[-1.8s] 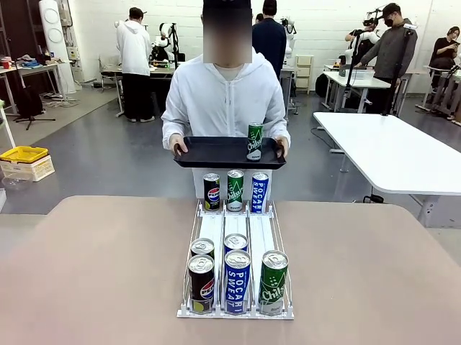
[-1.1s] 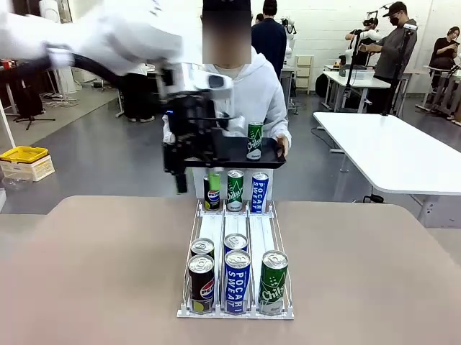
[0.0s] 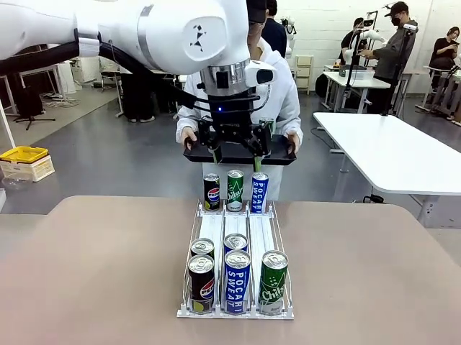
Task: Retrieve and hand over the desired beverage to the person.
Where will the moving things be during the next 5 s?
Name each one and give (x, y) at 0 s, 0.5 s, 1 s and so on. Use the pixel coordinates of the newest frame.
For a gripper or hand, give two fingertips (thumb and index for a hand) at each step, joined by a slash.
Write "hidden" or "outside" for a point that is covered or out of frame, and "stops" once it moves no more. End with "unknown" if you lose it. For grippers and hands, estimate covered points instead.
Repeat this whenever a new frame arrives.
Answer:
robot's left gripper: (256, 170)/(220, 163) (254, 171)/(219, 164) (256, 185)/(219, 179) (258, 236)/(216, 234) (258, 238)/(217, 237) (258, 238)/(217, 236) (256, 254)/(214, 248) (258, 260)/(216, 254) (254, 257)/(212, 254) (254, 255)/(211, 256) (254, 258)/(212, 259)

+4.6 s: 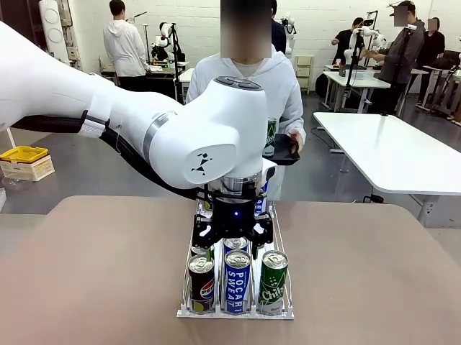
blue Pocari Sweat can: (236, 282) (236, 282) (236, 282) (236, 282) (236, 282) (236, 281) (234, 262) (231, 202) (230, 152) stops
blue Pocari Sweat can: (236, 264) (236, 264) (236, 264) (236, 264) (236, 264) (236, 264) (236, 267) (236, 276) (236, 282) stops
black serving tray: (243, 152) (243, 152) (243, 152) (243, 152) (242, 152) (242, 152) (242, 151) (242, 149) (241, 146) (241, 147) (239, 163)
green Chilsung cider can: (269, 137) (269, 138) (268, 138) (268, 138) (268, 138) (268, 138) (268, 137) (268, 136) (268, 134) (269, 135) (273, 149)
human hand on the left: outside outside outside outside outside outside outside outside (198, 132)/(190, 144) (193, 130)/(184, 146) (185, 142)/(175, 161)
human hand on the right: (292, 137)/(292, 152) (292, 137)/(292, 152) (292, 137)/(292, 152) (292, 137)/(292, 152) (291, 137)/(292, 152) (290, 136)/(293, 152) (288, 136)/(296, 152) (288, 136)/(293, 151) (289, 134)/(292, 149) (293, 131)/(297, 150) (298, 147)/(304, 167)
robot's left gripper: (253, 256)/(211, 257) (255, 257)/(213, 259) (257, 261)/(216, 260) (259, 263)/(217, 263) (243, 267)/(233, 267) (246, 267)/(230, 267) (250, 252)/(222, 250) (250, 173)/(217, 170) (247, 132)/(216, 131) stops

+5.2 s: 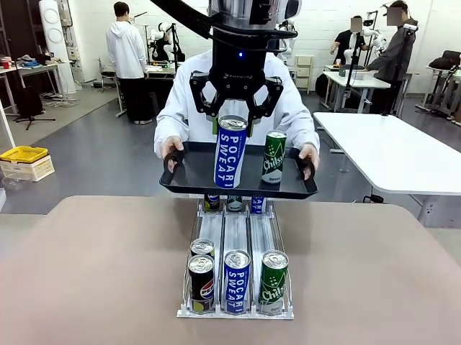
blue Pocari Sweat can: (230, 152) (230, 152) (230, 152) (228, 152) (215, 149) (198, 144) (196, 148) (195, 151) (195, 155) (195, 165) (195, 165)
human hand on the left: (182, 149)/(171, 170) (178, 151)/(168, 172) (174, 153)/(164, 174) (173, 154)/(163, 175) (175, 153)/(165, 175) (175, 151)/(165, 173) (174, 151)/(166, 172) (173, 150)/(166, 170) (172, 150)/(168, 170) (171, 156)/(169, 176) (170, 155)/(169, 175)
robot's left gripper: (247, 134)/(217, 132) (247, 134)/(217, 132) (247, 134)/(217, 132) (247, 134)/(217, 132) (232, 130)/(205, 128) (202, 127)/(179, 129) (202, 130)/(180, 131) (206, 135)/(183, 135) (206, 137)/(183, 137) (207, 148)/(184, 148) (212, 142)/(179, 142)

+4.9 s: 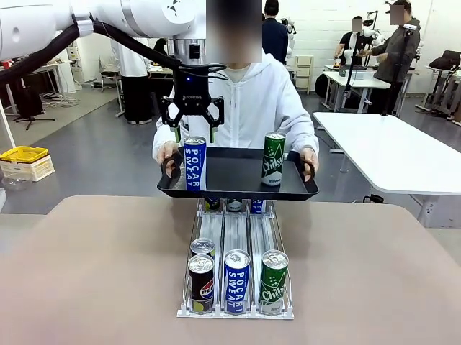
blue Pocari Sweat can: (195, 165) (195, 162) (200, 151) (210, 131) (260, 126) (323, 120) (361, 118) (388, 128) (413, 141) (427, 151) (431, 154)
black serving tray: (238, 175) (238, 172) (238, 160) (245, 142) (276, 136) (315, 129) (338, 124) (361, 133) (384, 145) (398, 154) (401, 157)
green Chilsung cider can: (273, 160) (273, 156) (272, 147) (275, 128) (303, 119) (336, 109) (347, 106) (363, 115) (380, 126) (392, 135) (396, 138)
human hand on the left: (170, 156)/(169, 175) (170, 153)/(169, 172) (173, 142)/(174, 160) (179, 129)/(181, 142) (220, 131)/(227, 145) (282, 129)/(290, 142) (332, 129)/(337, 139) (368, 143)/(370, 152) (402, 161)/(401, 169) (420, 171)/(419, 179) (422, 174)/(424, 182)
human hand on the right: (305, 159)/(307, 179) (305, 157)/(306, 176) (303, 146)/(305, 165) (297, 132)/(302, 145) (314, 121)/(320, 133) (326, 109)/(330, 116) (334, 107)/(335, 113) (347, 116)/(347, 121) (363, 128)/(361, 132) (373, 136)/(370, 140) (377, 139)/(374, 143)
robot's left gripper: (211, 143)/(181, 143) (213, 141)/(178, 141) (197, 112)/(161, 110) (132, 126)/(102, 126) (132, 135)/(101, 136) (132, 134)/(100, 135) (110, 123)/(85, 128) (45, 94)/(37, 106) (39, 93)/(28, 104) stops

